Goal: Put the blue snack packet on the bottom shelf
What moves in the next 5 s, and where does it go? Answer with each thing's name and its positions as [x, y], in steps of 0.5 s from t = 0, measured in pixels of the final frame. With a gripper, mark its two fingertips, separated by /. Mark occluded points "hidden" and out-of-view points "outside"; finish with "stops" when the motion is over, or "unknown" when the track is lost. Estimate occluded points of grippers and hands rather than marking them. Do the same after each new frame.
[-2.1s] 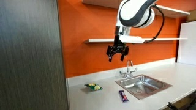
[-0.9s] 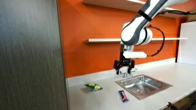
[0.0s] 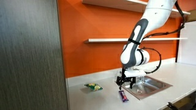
purple-blue snack packet: [123, 96] [123, 96] [123, 96] [123, 96] [123, 96] [124, 96] [124, 95] [122, 91] [120, 83] [118, 70] [118, 55]
gripper: [130, 88]/[121, 89] [128, 91]/[119, 93] [126, 92]/[118, 94] [127, 94]/[118, 95] [127, 94]/[119, 96] [125, 96]/[122, 96] [125, 95]/[122, 96] [123, 89]/[119, 90] [122, 83]/[118, 84] [119, 70]/[115, 71] [119, 55]/[115, 56]

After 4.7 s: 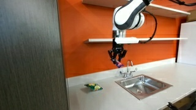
purple-blue snack packet: [117, 63] [118, 48] [116, 42] [113, 36] [111, 33] [109, 34] [108, 34] [107, 35] [107, 36] stops
gripper: [119, 63]/[115, 64] [120, 48]/[115, 48] [119, 36]/[116, 37] [115, 33]/[111, 34] [112, 33]/[108, 33] [110, 32]/[107, 33] [109, 34]/[106, 34] [109, 37]/[106, 37] [109, 38]/[106, 38] [108, 38]/[105, 39] [109, 38]/[104, 39]

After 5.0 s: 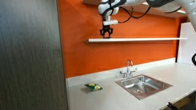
gripper: [109, 38]/[104, 39] [110, 36]/[103, 38] [110, 34]/[103, 35] [112, 32]/[104, 34] [117, 37]/[108, 39] [125, 50]/[115, 52] [135, 58]/[125, 60] [141, 59]/[131, 60] [145, 64]/[136, 65] [147, 69]/[138, 70] [143, 70]/[135, 71]

